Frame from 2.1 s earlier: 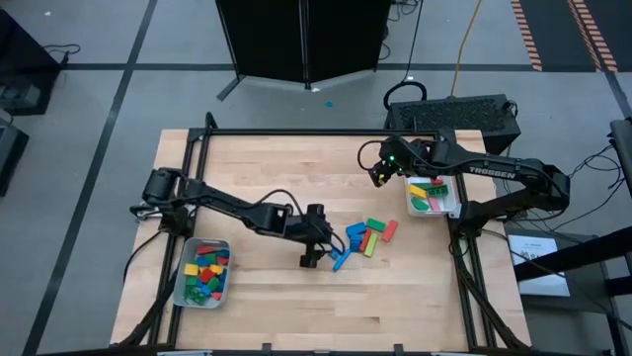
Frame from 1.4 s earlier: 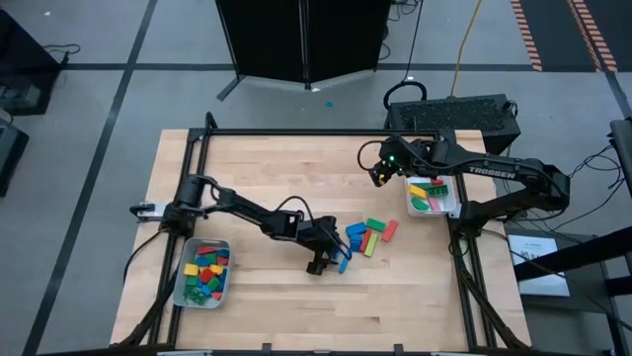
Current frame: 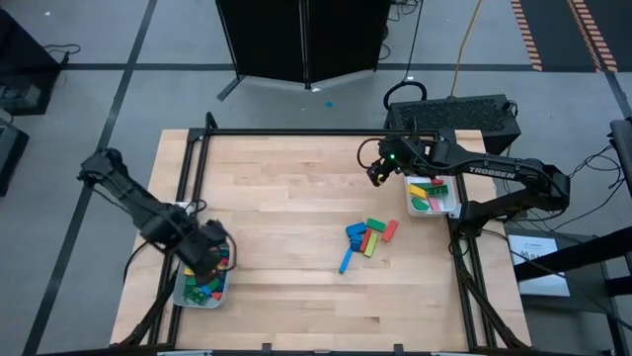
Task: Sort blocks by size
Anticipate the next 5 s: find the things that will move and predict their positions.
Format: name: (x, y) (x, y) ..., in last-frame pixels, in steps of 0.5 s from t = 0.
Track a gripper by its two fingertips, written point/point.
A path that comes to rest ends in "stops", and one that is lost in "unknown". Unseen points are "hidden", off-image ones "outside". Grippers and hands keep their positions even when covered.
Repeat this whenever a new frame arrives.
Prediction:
long thin blue block: (346, 261) (346, 261) (346, 261) (346, 261) (346, 261) (335, 245) (319, 218) (302, 190) (310, 168) (326, 154) (339, 150)
robot's left gripper: (209, 254)/(213, 261) (194, 243)/(207, 263) (270, 219)/(288, 230) (326, 226)/(343, 234) (341, 247)/(358, 257) (336, 260)/(351, 267) (344, 260)/(346, 261) (314, 202)/(316, 204) (289, 159)/(292, 161) (333, 153)/(335, 156) (345, 156)/(346, 160)
robot's right gripper: (373, 164)/(387, 153) (373, 164)/(387, 153) (373, 164)/(388, 154) (373, 163)/(388, 154) (373, 163)/(388, 154) (373, 163)/(388, 155) (373, 164)/(388, 154) (349, 166)/(358, 153) (374, 154)/(358, 133) (384, 152)/(365, 132) (354, 144)/(348, 121)

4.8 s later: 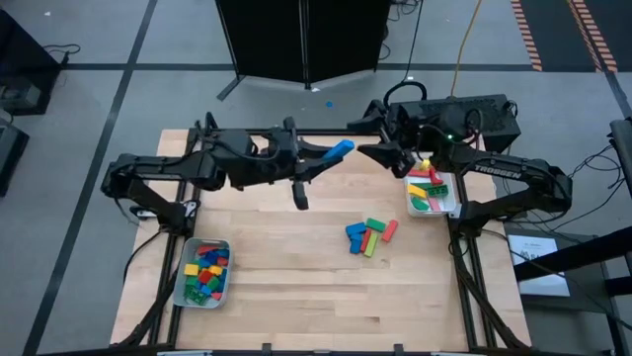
long thin blue block: (338, 151) (340, 147) (339, 145) (345, 143) (348, 142) (350, 139) (372, 120) (399, 125) (412, 158) (423, 183) (425, 180)
robot's left gripper: (342, 154)/(343, 157) (344, 152)/(345, 155) (338, 141)/(338, 145) (347, 144)/(347, 147) (350, 145)/(351, 148) (350, 145)/(351, 148) (339, 141)/(347, 159) (325, 145)/(335, 163) (322, 148)/(332, 166) (342, 182)/(350, 199) (353, 219)/(359, 235)
robot's right gripper: (359, 146)/(348, 126) (352, 149)/(345, 126) (355, 149)/(348, 126) (354, 146)/(349, 122) (352, 142)/(349, 127) (351, 138)/(350, 134) (361, 109)/(361, 106) (414, 135)/(416, 135) (424, 171)/(431, 172) (400, 161)/(416, 160) (398, 153)/(413, 150)

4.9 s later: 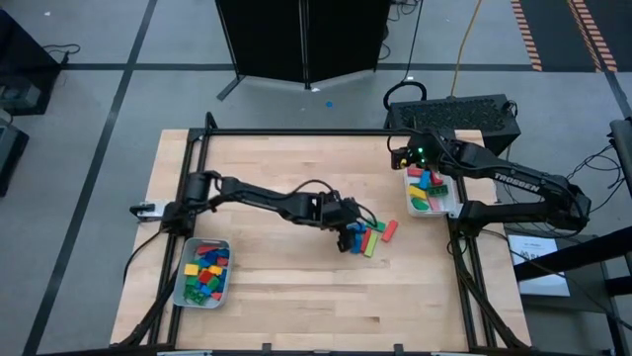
thick blue rectangular block: (357, 229) (357, 229) (357, 229) hidden hidden hidden (348, 193) (343, 155) (349, 148) stops
robot's left gripper: (352, 215)/(357, 231) (353, 214)/(359, 229) (344, 207)/(350, 223) (349, 211)/(351, 228) (344, 212)/(345, 228) (344, 218)/(344, 225) (349, 194)/(351, 202) (335, 146)/(340, 154) (350, 146)/(354, 154) (352, 151)/(355, 160) (352, 151)/(355, 160)
robot's right gripper: (398, 153)/(413, 150) (398, 153)/(413, 150) (398, 153)/(413, 150) (398, 153)/(413, 149) (398, 153)/(413, 148) (397, 153)/(412, 148) (381, 146)/(394, 140) (389, 139)/(386, 119) (378, 144)/(373, 123) (354, 145)/(347, 126) (340, 158)/(336, 136)

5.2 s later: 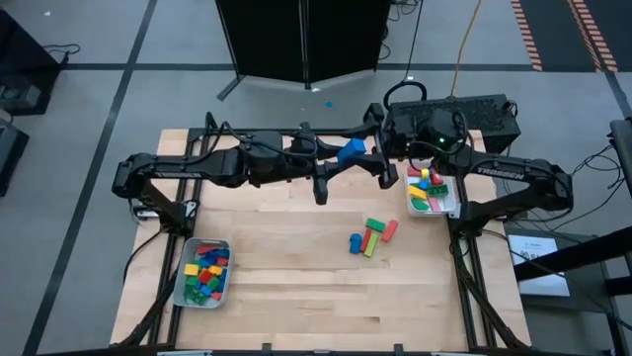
thick blue rectangular block: (352, 151) (354, 142) (364, 122) hidden hidden (424, 184) stops
robot's left gripper: (352, 151)/(355, 160) (352, 148)/(355, 158) (348, 143)/(354, 157) (325, 145)/(337, 161) (330, 154)/(341, 170) (345, 193)/(351, 210) (363, 228)/(365, 246) (356, 228)/(360, 244) (354, 230)/(355, 234) (315, 223)/(316, 228) (249, 263)/(252, 267)
robot's right gripper: (345, 155)/(341, 134) (347, 150)/(346, 139) (351, 137)/(351, 129) (413, 131)/(420, 128) (426, 172)/(434, 171) (416, 176)/(440, 171) (415, 175)/(438, 170) (415, 176)/(437, 169) (415, 176)/(437, 169) (412, 174)/(433, 166) (405, 173)/(426, 164)

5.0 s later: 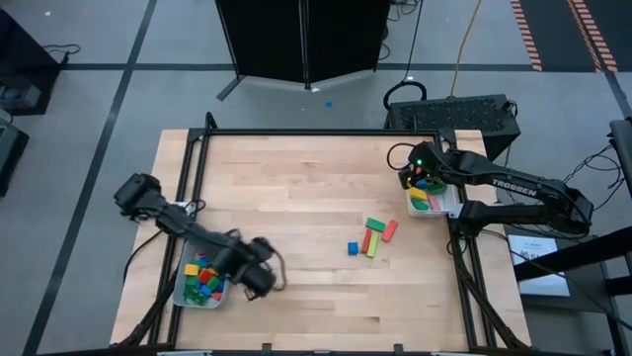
robot's left gripper: (249, 263)/(252, 267) (203, 271)/(207, 273) (183, 270)/(202, 279) (264, 243)/(279, 252) (333, 218)/(341, 232) (350, 226)/(353, 244) (355, 237)/(356, 255) (352, 241)/(353, 259) stops

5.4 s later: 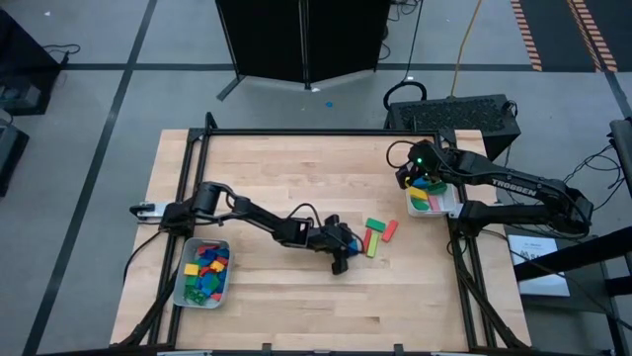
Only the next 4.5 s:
blue cube: (352, 247) hidden hidden hidden hidden (196, 296) stops
robot's left gripper: (354, 243)/(356, 253) (319, 232)/(322, 242) (226, 251)/(235, 259) (169, 279)/(186, 285) (192, 272)/(213, 278) (288, 207)/(306, 212) (346, 214)/(361, 223) (358, 229)/(373, 241) (366, 240)/(375, 248) (361, 242)/(364, 245)
robot's right gripper: (401, 171)/(421, 162) (401, 171)/(421, 162) (397, 167)/(418, 158) (392, 173)/(410, 163) (387, 178)/(404, 168) (387, 186)/(402, 176) (390, 175)/(409, 167) stops

